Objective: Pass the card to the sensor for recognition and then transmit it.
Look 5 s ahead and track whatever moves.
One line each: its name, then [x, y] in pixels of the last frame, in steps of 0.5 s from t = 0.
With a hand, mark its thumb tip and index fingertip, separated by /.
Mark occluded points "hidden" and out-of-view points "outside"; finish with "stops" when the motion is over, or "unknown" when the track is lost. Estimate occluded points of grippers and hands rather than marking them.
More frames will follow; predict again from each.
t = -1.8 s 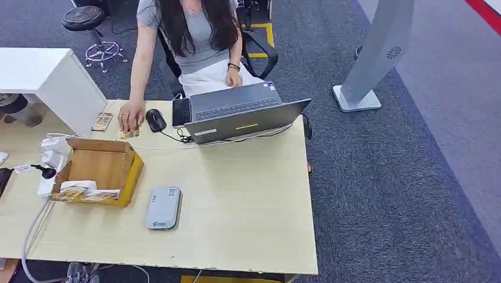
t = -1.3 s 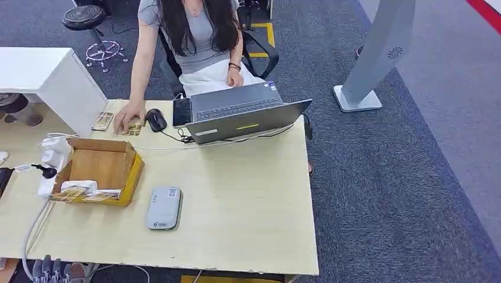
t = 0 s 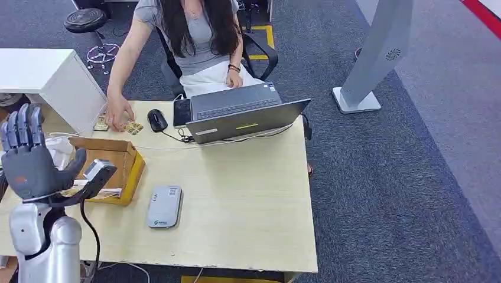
yellow patterned card: [132, 127] [118, 119] [104, 111] [96, 110] [94, 104] [112, 121] [128, 143] [143, 165] [158, 188] [158, 181] [160, 180]
robot hand: [81, 150]/[37, 107] [89, 138]/[50, 90] [97, 125]/[64, 73] [99, 119]/[74, 70] [91, 108]/[84, 92] [108, 122]/[105, 113] [125, 144]/[124, 133] [141, 166]/[141, 155] [157, 188]/[159, 176] [157, 181]/[159, 170] [159, 179]/[160, 168]
human hand on the left: [132, 120]/[120, 130] [121, 109]/[110, 116] [110, 98]/[101, 102] [106, 98]/[99, 98] [106, 101]/[99, 100] [128, 119]/[121, 118] [134, 123]/[127, 123] stops

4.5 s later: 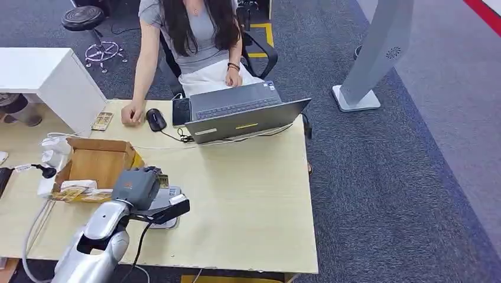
yellow patterned card: [158, 181] [160, 180] [123, 113] [108, 94] [108, 108] [109, 120] [117, 127] [125, 133] [126, 138] stops
robot hand: [157, 181]/[159, 170] [159, 179]/[160, 168] [121, 114]/[120, 103] [106, 96]/[100, 76] [106, 109]/[95, 73] [106, 119]/[91, 71] [106, 119]/[89, 71] [106, 120]/[88, 72] [114, 171]/[100, 124] [117, 210]/[106, 165] [116, 213]/[104, 168]
human hand on the left: [135, 120]/[129, 124] [132, 122]/[127, 124] [126, 108]/[125, 115] [122, 107]/[120, 114] [119, 115]/[115, 118] [117, 121]/[111, 122] [120, 122]/[114, 123] [122, 123]/[116, 125] [122, 124]/[118, 128] [124, 125]/[121, 130] [125, 124]/[122, 130]

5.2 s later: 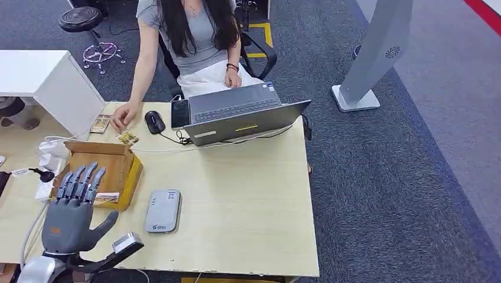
gold patterned card: [96, 200] [96, 200] [96, 200] [96, 200] [96, 200] [96, 200] [96, 200] [94, 200] [93, 199] [93, 166] [92, 111]
robot hand: [116, 213]/[103, 167] [109, 212]/[98, 167] [102, 212]/[92, 166] [95, 212]/[86, 166] [96, 213]/[86, 167] [97, 214]/[85, 168] [94, 211]/[86, 175] [89, 203]/[88, 186] [86, 199]/[89, 191] [83, 166]/[86, 157] [78, 110]/[80, 102]
human hand on the left: [125, 124]/[122, 130] [125, 124]/[122, 130] [125, 124]/[123, 130] [125, 124]/[123, 130] [125, 124]/[123, 130] [125, 124]/[123, 130] [125, 124]/[123, 130] [125, 124]/[123, 129] [125, 124]/[123, 129] [121, 121]/[120, 126] [115, 116]/[114, 120]

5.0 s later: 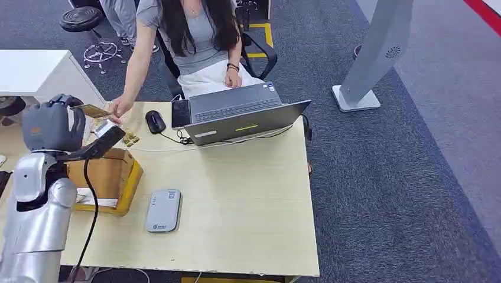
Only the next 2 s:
gold patterned card: [92, 111] [83, 54] [87, 70] [123, 125] [136, 132]
robot hand: [78, 110]/[80, 102] [70, 53]/[71, 44] [85, 66]/[67, 28] [93, 93]/[65, 31] [80, 177]/[47, 122]
human hand on the left: [115, 116]/[114, 120] [90, 62]/[83, 66] [95, 73]/[88, 77] [120, 116]/[114, 117] [121, 119]/[116, 120]

